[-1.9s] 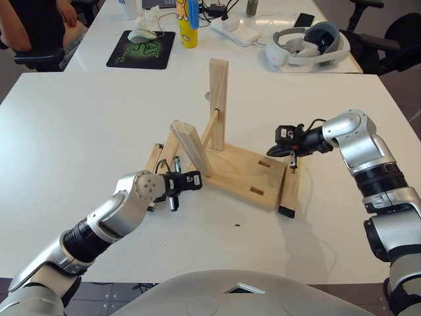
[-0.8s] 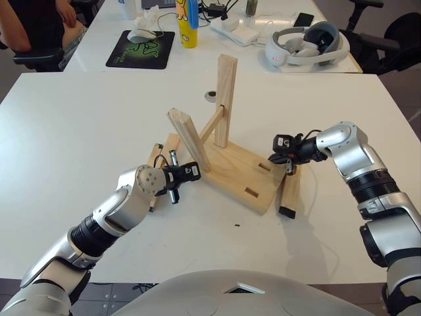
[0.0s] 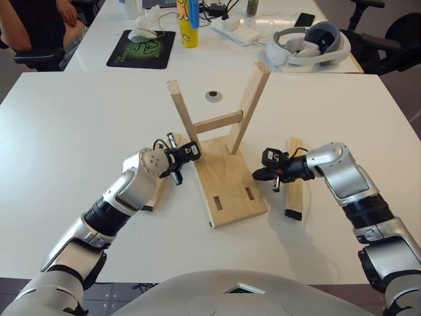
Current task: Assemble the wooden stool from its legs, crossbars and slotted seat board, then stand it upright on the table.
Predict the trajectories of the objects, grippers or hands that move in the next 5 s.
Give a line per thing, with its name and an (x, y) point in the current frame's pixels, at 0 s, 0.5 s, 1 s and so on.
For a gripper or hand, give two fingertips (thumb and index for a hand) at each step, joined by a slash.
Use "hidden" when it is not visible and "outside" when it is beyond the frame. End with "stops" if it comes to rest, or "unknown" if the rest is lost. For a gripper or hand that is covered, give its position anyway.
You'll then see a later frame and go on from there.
short wooden crossbar with taped ends: (151, 164) (151, 164) (151, 164) (151, 164) (151, 164) (151, 164) (151, 164) (151, 164) (153, 164) (152, 164) (148, 148)
left gripper: (198, 157)/(197, 154) (199, 148)/(198, 145) (199, 150)/(198, 148) (196, 141)/(195, 138) (179, 122)/(177, 121) (156, 151)/(153, 151) (154, 161)/(150, 161) (155, 169)/(143, 168) (158, 173)/(145, 170) (154, 172)/(147, 169) (149, 157)/(143, 155)
right gripper: (252, 176)/(253, 174) (241, 174)/(242, 172) (241, 161)/(242, 159) (244, 149)/(246, 147) (268, 140)/(270, 139) (293, 147)/(295, 146) (292, 140)/(295, 138) (288, 139)/(291, 138) (286, 139)/(289, 138) (285, 139)/(287, 138) (272, 144)/(275, 142)
human hand on the right: (63, 20)/(71, 27) (62, 20)/(70, 28) (62, 20)/(70, 28) (62, 20)/(70, 27) (62, 20)/(70, 27) (61, 18)/(71, 26) (56, 14)/(69, 28) (60, 18)/(71, 28) (80, 8)/(88, 11) (90, 7)/(97, 10) (92, 8)/(99, 10)

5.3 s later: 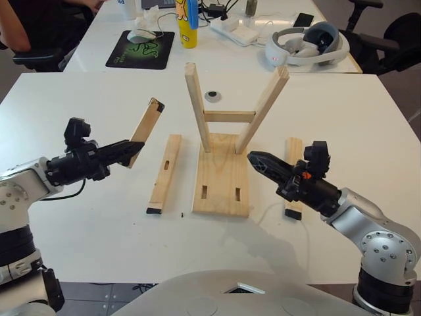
short wooden crossbar with taped ends: (143, 133) (182, 134) (220, 136) (234, 153) (233, 146) (236, 151) (259, 157) (305, 155) (326, 147) (324, 151) (321, 155)
left gripper: (145, 144)/(139, 143) (181, 148)/(174, 149) (217, 153)/(209, 155) (232, 169)/(223, 170) (232, 163)/(222, 164) (217, 149)/(209, 149) (206, 129)/(200, 129) (210, 103)/(203, 103) (222, 90)/(211, 88) (228, 94)/(217, 91) (233, 98)/(223, 94)
right gripper: (247, 155)/(251, 152) (247, 134)/(247, 142) (246, 113)/(244, 131) (241, 110)/(234, 116) (239, 113)/(237, 116) (241, 123)/(242, 125) (262, 134)/(265, 135) (311, 136)/(318, 134) (337, 130)/(349, 127) (335, 134)/(347, 132) (333, 139)/(345, 137)

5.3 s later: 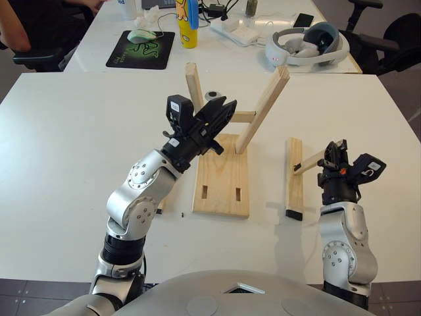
short wooden crossbar with taped ends: (320, 157) (310, 159) (305, 165) (304, 164) stops
left gripper: (237, 100)/(226, 96) (242, 102)/(232, 97) (247, 102)/(236, 98) (246, 103)/(236, 99) (241, 103)/(230, 99) (236, 102)/(225, 99) (231, 101)/(220, 99) (230, 99)/(218, 96) (232, 97)/(220, 93) (235, 96)/(224, 92) (238, 95)/(227, 91)
right gripper: (332, 142)/(343, 140) (318, 143)/(328, 141) (309, 148)/(318, 147) (310, 142)/(319, 141) (311, 112)/(322, 111) (313, 82)/(326, 81) (316, 87)/(321, 86) (308, 100)/(312, 99) (305, 111)/(309, 109) (306, 116)/(310, 115) (323, 103)/(327, 101)
human hand on the left: outside outside outside outside outside outside outside (76, 11)/(82, 18) (76, 14)/(82, 21) (75, 20)/(80, 27) (74, 21)/(79, 27)
human hand on the right: (91, 8)/(98, 11) (91, 7)/(99, 9) outside outside outside outside outside outside outside outside (50, 6)/(59, 10)

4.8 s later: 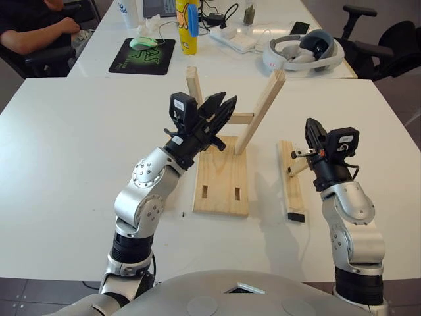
short wooden crossbar with taped ends: (303, 163) (304, 158) (303, 155) (303, 155) (304, 155) (303, 155) (305, 155) (309, 157) (340, 111) (385, 34) (372, 17)
slotted wooden leg with taped tip: (291, 180) (293, 175) (292, 172) (293, 172) (293, 172) (293, 173) (293, 172) (297, 173) (308, 124) (342, 66) (308, 62)
left gripper: (237, 96)/(226, 92) (239, 94)/(228, 91) (233, 94)/(221, 91) (225, 98)/(213, 96) (220, 101)/(209, 99) (231, 100)/(220, 97) (238, 100)/(227, 96) (232, 103)/(222, 99) (227, 70)/(206, 69) (225, 36)/(199, 38) (246, 12)/(227, 21)
right gripper: (307, 119)/(310, 118) (347, 78)/(352, 76) (341, 120)/(349, 119) (312, 168)/(329, 166) (290, 173)/(314, 169) (281, 189)/(306, 185) (284, 182)/(306, 182) (289, 180)/(307, 180) (300, 136)/(317, 139) (335, 65)/(350, 71) (304, 69)/(319, 70)
human hand on the left: (74, 23)/(80, 30) (73, 17)/(78, 24) stops
human hand on the right: (50, 6)/(59, 10) outside (45, 1)/(52, 3) outside outside outside outside outside outside outside outside

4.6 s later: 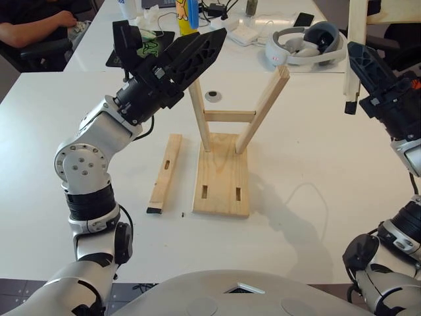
wooden seat board with two attached legs: (228, 147) (228, 147) (228, 147) (228, 147) (228, 147) (228, 147) (228, 147) (228, 146) (228, 144) (228, 140) (229, 131)
short wooden crossbar with taped ends: (397, 9) (369, 20) (353, 35) (334, 56) (325, 60) (301, 55) (278, 50) (258, 62) (244, 101) (233, 126) (225, 132)
slotted wooden leg with taped tip: (355, 51) (303, 64) (276, 75) (254, 84) (248, 91) (229, 85) (211, 79) (197, 85) (191, 109) (186, 127) (183, 135)
left gripper: (226, 29)/(200, 32) (246, 11)/(230, 23) (250, 9)/(243, 30) (253, 22)/(245, 39) (252, 54)/(237, 61) (232, 52)/(221, 55) (213, 50)/(205, 48) (201, 64)/(196, 57) (199, 101)/(196, 87) (197, 126)/(193, 108) (193, 134)/(188, 117)
right gripper: (349, 43)/(364, 49) (300, 75)/(316, 75) (284, 106)/(299, 97) (276, 128)/(287, 113) (274, 140)/(283, 123) (268, 166)/(275, 146) (262, 192)/(267, 170) (252, 209)/(257, 186) (238, 212)/(246, 189) (232, 209)/(241, 188) (237, 199)/(245, 178)

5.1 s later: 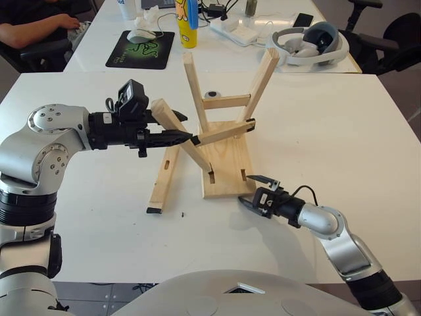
wooden seat board with two attached legs: (229, 130) (228, 124) (228, 121) (228, 120) (231, 119) (231, 119) (230, 121) (229, 122) (227, 122) (225, 123) (224, 120)
short wooden crossbar with taped ends: (224, 133) (225, 137) (226, 138) (229, 140) (235, 139) (239, 139) (241, 140) (242, 143) (242, 145) (241, 146) (239, 142)
slotted wooden leg with taped tip: (183, 137) (185, 140) (186, 140) (190, 138) (196, 135) (201, 134) (205, 136) (207, 139) (207, 143) (207, 145) (207, 140)
left gripper: (193, 136)/(187, 118) (193, 141)/(190, 124) (193, 143)/(191, 125) (198, 141)/(197, 124) (205, 139)/(204, 122) (212, 137)/(210, 119) (219, 137)/(216, 118) (222, 140)/(218, 121) (222, 145)/(218, 126) (222, 148)/(217, 129) (222, 141)/(216, 124)
right gripper: (238, 197)/(246, 176) (235, 192)/(244, 172) (232, 191)/(241, 171) (227, 183)/(235, 171) (223, 173)/(227, 170) (220, 175)/(222, 173) (221, 176)/(222, 174) (221, 177)/(223, 175) (222, 178)/(224, 176) (222, 181)/(224, 179) (222, 190)/(224, 188)

